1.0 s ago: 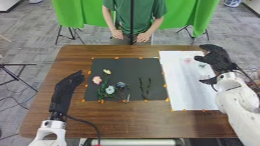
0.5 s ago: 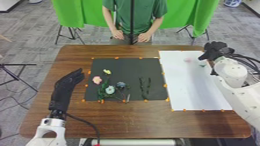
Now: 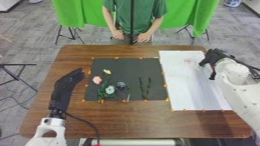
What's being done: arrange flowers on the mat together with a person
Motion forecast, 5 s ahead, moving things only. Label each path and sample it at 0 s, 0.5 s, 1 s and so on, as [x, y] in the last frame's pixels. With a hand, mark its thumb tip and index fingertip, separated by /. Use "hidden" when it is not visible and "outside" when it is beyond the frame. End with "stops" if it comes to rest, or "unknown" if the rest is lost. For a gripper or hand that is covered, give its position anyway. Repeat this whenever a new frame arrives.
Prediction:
light blue flower: [202, 64] hidden hidden hidden hidden hidden [146, 74] [146, 74] [146, 74] [146, 74] hidden
pale pink flower: [188, 60] [188, 60] [188, 60] hidden [188, 60] [188, 60] [188, 60] hidden [187, 58] [177, 66] [161, 80]
right robot hand: [210, 79]/[199, 64] [204, 81]/[196, 66] [199, 66]/[193, 45] [157, 75]/[143, 59] [156, 82]/[143, 67] [156, 86]/[141, 73] [157, 86]/[141, 73] [166, 69]/[155, 40] [172, 78]/[169, 64] [179, 81]/[177, 72] [181, 81]/[180, 71]
human hand on the left: [123, 35]/[123, 39] [123, 35]/[123, 39] [123, 35]/[123, 39] [123, 35]/[123, 39] [123, 35]/[123, 39] [123, 35]/[123, 39] [123, 35]/[123, 39] [123, 36]/[123, 41] [166, 50]/[170, 53] [173, 66]/[178, 67] [160, 80]/[159, 84]

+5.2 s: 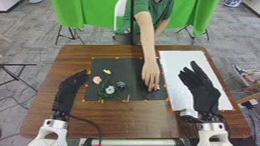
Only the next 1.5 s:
left robot hand: [82, 81]/[86, 70] [77, 79]/[80, 68] [74, 76]/[76, 65] [82, 77]/[84, 67]
right robot hand: [182, 81]/[180, 71] [179, 82]/[177, 72] [175, 81]/[171, 71] [178, 76]/[176, 66]
human hand on the left: [156, 86]/[151, 91] [162, 36]/[165, 40] [130, 25]/[132, 30] [123, 32]/[124, 36]

